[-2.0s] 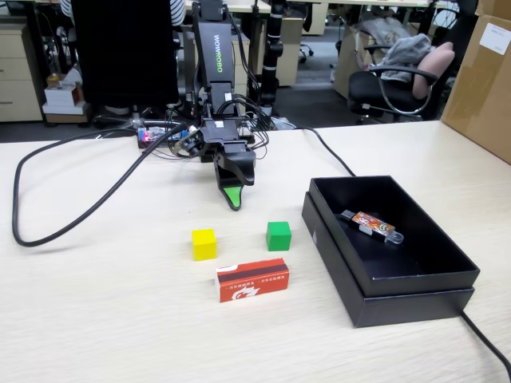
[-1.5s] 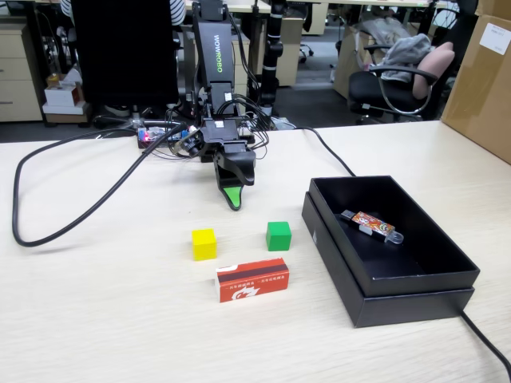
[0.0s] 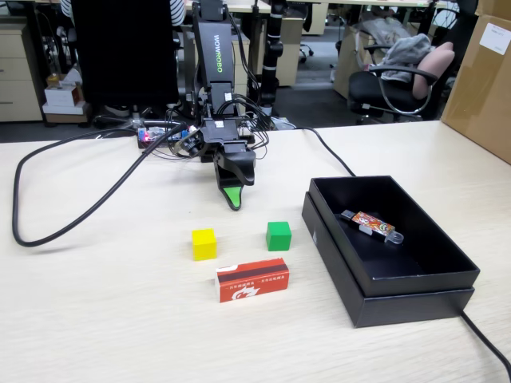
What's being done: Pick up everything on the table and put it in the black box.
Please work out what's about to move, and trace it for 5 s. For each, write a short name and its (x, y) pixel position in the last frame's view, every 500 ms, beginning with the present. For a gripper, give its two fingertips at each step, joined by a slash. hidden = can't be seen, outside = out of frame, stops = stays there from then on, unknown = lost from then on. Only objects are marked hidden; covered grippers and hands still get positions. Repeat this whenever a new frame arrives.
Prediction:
green cube: (279, 236) (279, 236) (279, 236) (279, 236) (279, 236) (279, 236) (282, 231) (301, 204) (320, 177) (338, 162) (348, 197)
robot gripper: (236, 209)/(249, 184) (238, 206)/(252, 190) (240, 203)/(254, 195) (259, 190)/(273, 195) (269, 198)/(284, 211) (275, 221)/(289, 237) (283, 234)/(297, 252) (299, 207)/(315, 221) (315, 181)/(333, 190) (330, 167)/(350, 173) (341, 199)/(358, 208)

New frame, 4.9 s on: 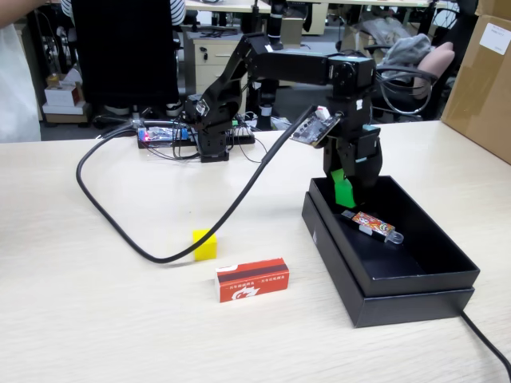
green cube: (348, 193) (346, 213) (347, 219) (348, 224) (349, 229) stops
yellow cube: (204, 244) (204, 244) (204, 244) (204, 244) (204, 244) (204, 244) (204, 244) (204, 244) (204, 244) (205, 237) (244, 206)
robot gripper: (342, 195)/(359, 203) (340, 214)/(358, 224) (330, 201)/(350, 209) (319, 188)/(342, 195) (293, 184)/(315, 191) (238, 217)/(248, 226) (215, 234)/(218, 243) (206, 239)/(209, 253) (204, 244)/(205, 259) (204, 240)/(202, 253) (238, 211)/(243, 222)

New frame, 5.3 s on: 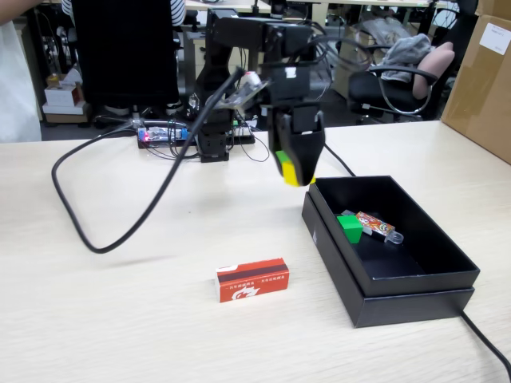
yellow cube: (299, 172) (326, 189) (353, 206) (353, 214) (357, 232) (362, 254) (366, 266) stops
red matchbox: (252, 280) (252, 280) (252, 280) (252, 280) (252, 280) (252, 280) (252, 280) (252, 280) (252, 280) (265, 259) (298, 207)
robot gripper: (287, 176)/(303, 184) (317, 193)/(333, 201) (346, 209)/(363, 218) (344, 210)/(367, 222) (311, 215)/(330, 230) (269, 222)/(284, 240) (245, 233)/(257, 252) (248, 249)/(259, 268) (251, 265)/(261, 283) (265, 255)/(276, 272) (293, 207)/(308, 219)

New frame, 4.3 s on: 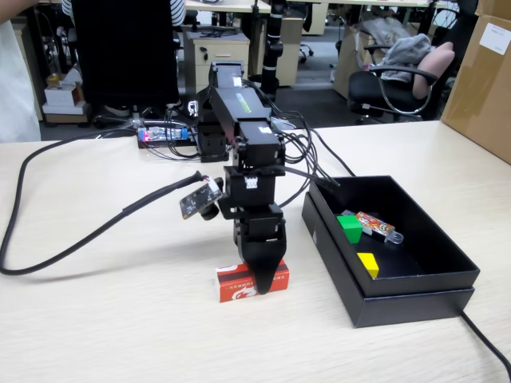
red matchbox: (252, 280) (285, 228) (318, 176) (337, 189) (356, 202) (362, 207) stops
robot gripper: (253, 274)/(263, 293) (282, 227)/(295, 240) (311, 179)/(327, 187) (331, 190)/(348, 198) (351, 202)/(369, 210) (353, 198)/(379, 206) (341, 182)/(376, 184) (274, 201)/(300, 205) (245, 219)/(266, 226) (236, 215)/(255, 212) (229, 205)/(246, 190)

